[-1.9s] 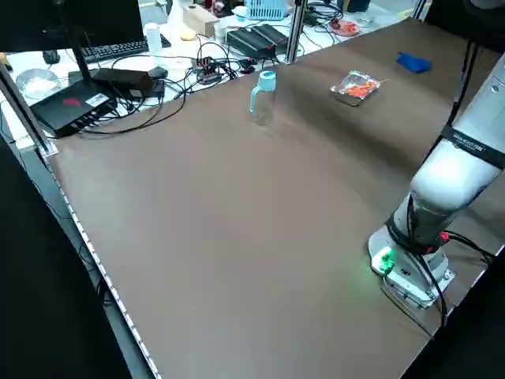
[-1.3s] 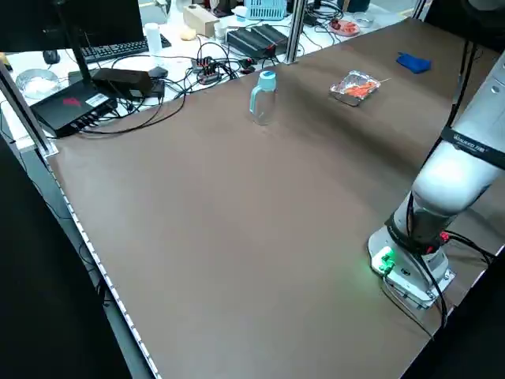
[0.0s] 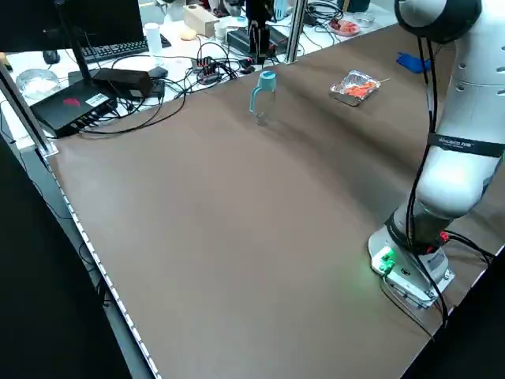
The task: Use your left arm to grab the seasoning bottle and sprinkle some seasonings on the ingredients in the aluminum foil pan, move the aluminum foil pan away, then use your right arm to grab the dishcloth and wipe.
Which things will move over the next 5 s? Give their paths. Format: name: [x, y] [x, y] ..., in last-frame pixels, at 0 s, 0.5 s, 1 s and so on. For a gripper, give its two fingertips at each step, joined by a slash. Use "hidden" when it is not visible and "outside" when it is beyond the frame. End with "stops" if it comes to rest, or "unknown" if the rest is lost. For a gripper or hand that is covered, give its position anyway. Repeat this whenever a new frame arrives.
clear seasoning bottle with light blue lid and handle: [264, 98] [264, 98] [264, 98] [264, 98] [264, 98] [264, 98] [264, 98] [264, 97] [264, 96] [266, 92] [267, 87]
robot's left gripper: [254, 50]/[261, 61] [247, 69]/[262, 80] [245, 80]/[260, 92] [244, 87]/[258, 99] [246, 96]/[260, 107] [246, 96]/[259, 106] [247, 94]/[258, 103] [248, 97]/[259, 105] [249, 99]/[257, 105] [251, 101]/[254, 103] [252, 96]/[255, 99]

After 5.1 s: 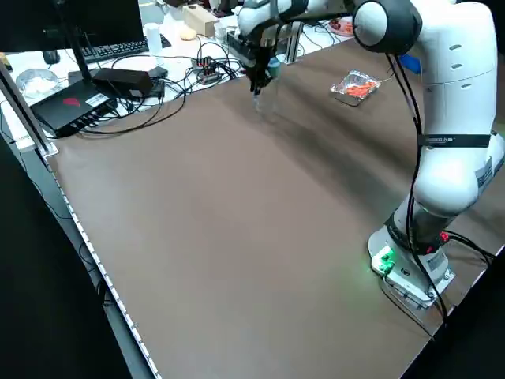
clear seasoning bottle with light blue lid and handle: [267, 86] [302, 64] [329, 60] [334, 64] [336, 69] [338, 73] [341, 76] [344, 80] [343, 78] [345, 76] [347, 75]
robot's left gripper: [253, 89]/[257, 92] [286, 65]/[290, 68] [319, 56]/[323, 59] [327, 61]/[331, 64] [325, 63]/[329, 67] [330, 64]/[333, 68] [328, 68]/[331, 72] [332, 69]/[334, 73] [333, 67]/[335, 71] stops

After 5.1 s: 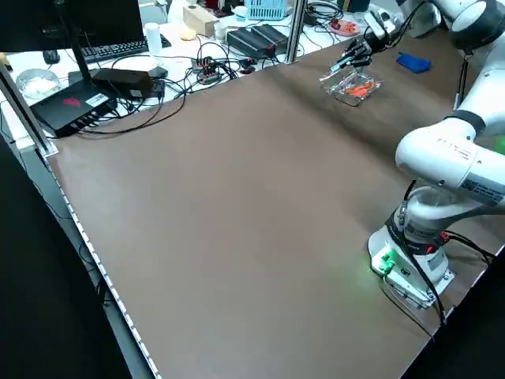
clear seasoning bottle with light blue lid and handle: [347, 75] [329, 50] [295, 47] [265, 59] [258, 76] [252, 94] [250, 99] stops
robot's left gripper: [337, 63]/[339, 67] [321, 43]/[324, 46] [283, 38]/[285, 41] [243, 60]/[246, 63] [239, 89]/[242, 91] [235, 98]/[238, 100] [234, 99]/[239, 104] [238, 68]/[248, 79] [284, 44]/[284, 55] [327, 58]/[319, 67] [345, 78]/[334, 87]

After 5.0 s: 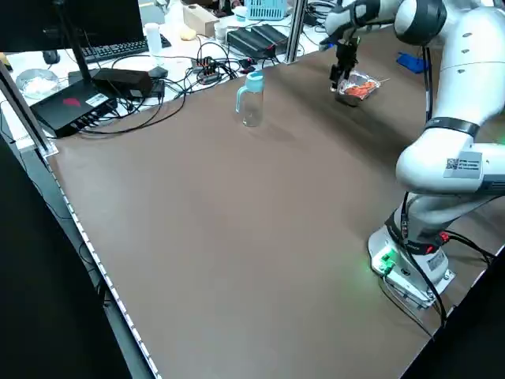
aluminum foil pan with orange food: [355, 88] [355, 89] [357, 89] [367, 90] [378, 92] [395, 104] [413, 117] [412, 119] stops
robot's left gripper: [345, 78]/[334, 87] [350, 90]/[342, 99] [350, 95]/[347, 100] [349, 97]/[349, 97] [371, 91]/[371, 91] [403, 98]/[403, 99] [406, 115]/[406, 115] [408, 116]/[403, 119] [380, 81]/[369, 88] [348, 62]/[336, 67] [326, 54]/[310, 57]
robot's right gripper: outside outside outside outside outside outside outside outside [433, 14]/[426, 17] [420, 40]/[413, 43] [413, 48]/[406, 51]

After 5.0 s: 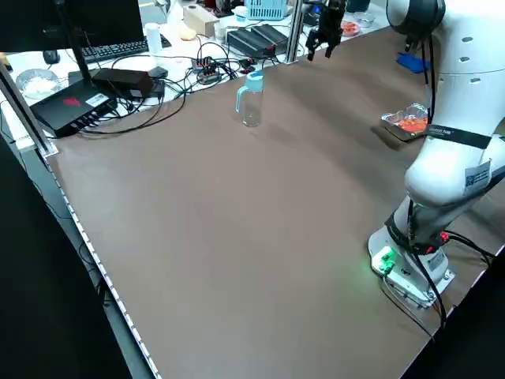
blue dishcloth: [413, 62] [414, 63] [414, 64] [396, 73] [377, 83] [362, 91] [358, 95] [362, 94] [365, 93] [364, 93] [377, 82]
robot's left gripper: [326, 54]/[310, 57] [322, 40]/[306, 42] [315, 14]/[298, 18] [324, 6]/[303, 11] [323, 8]/[303, 13] [320, 10]/[300, 15] [322, 13]/[302, 18] [320, 14]/[300, 19] [319, 13]/[299, 18] [318, 9]/[297, 14] [317, 9]/[297, 14]
robot's right gripper: [413, 48]/[406, 51] [412, 55]/[407, 57] [411, 61]/[410, 62] [400, 67]/[399, 67] [379, 71]/[378, 71] [360, 84]/[359, 84] [354, 91]/[353, 91] [369, 85]/[368, 85] [362, 87]/[361, 87] [358, 88]/[358, 88] [375, 71]/[374, 71]

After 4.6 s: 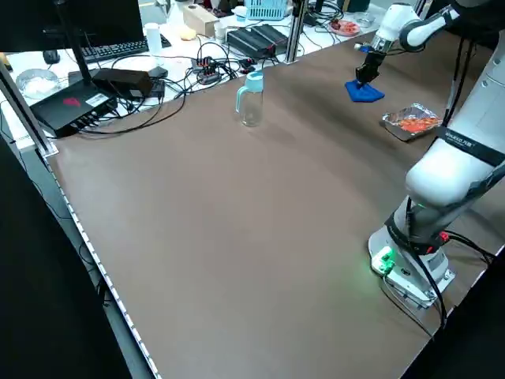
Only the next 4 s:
blue dishcloth: [364, 92] [381, 80] [398, 67] [413, 55] [412, 57] [410, 60] stops
robot's right gripper: [361, 86]/[360, 86] [380, 68]/[379, 68] [401, 56]/[400, 56] [414, 46]/[413, 46] [410, 51]/[409, 52] [409, 50]/[402, 53] [425, 12]/[415, 16] outside outside

